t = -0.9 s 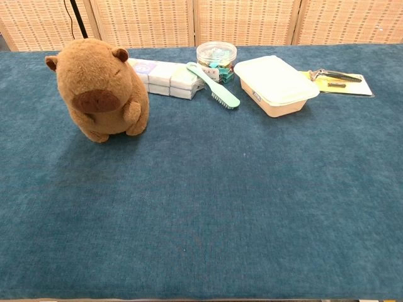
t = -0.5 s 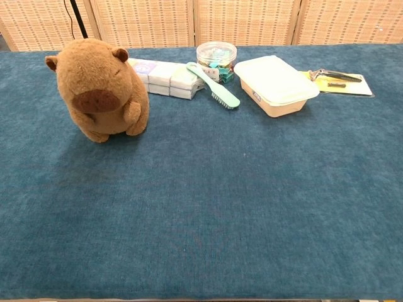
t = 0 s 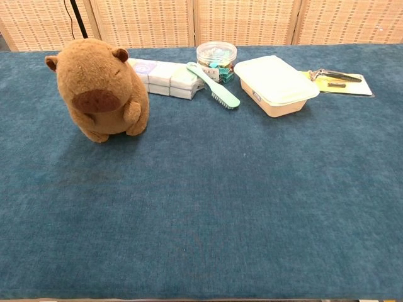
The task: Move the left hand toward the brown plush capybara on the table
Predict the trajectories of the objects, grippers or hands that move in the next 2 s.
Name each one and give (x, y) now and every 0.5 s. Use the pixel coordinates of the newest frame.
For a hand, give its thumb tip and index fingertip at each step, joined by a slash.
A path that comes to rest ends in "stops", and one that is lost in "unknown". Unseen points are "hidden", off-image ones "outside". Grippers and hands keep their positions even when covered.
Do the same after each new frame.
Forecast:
black robot hand: outside (0, 43)/(13, 30) (13, 54)/(26, 43) (31, 60)/(44, 50) (40, 66)/(54, 55)

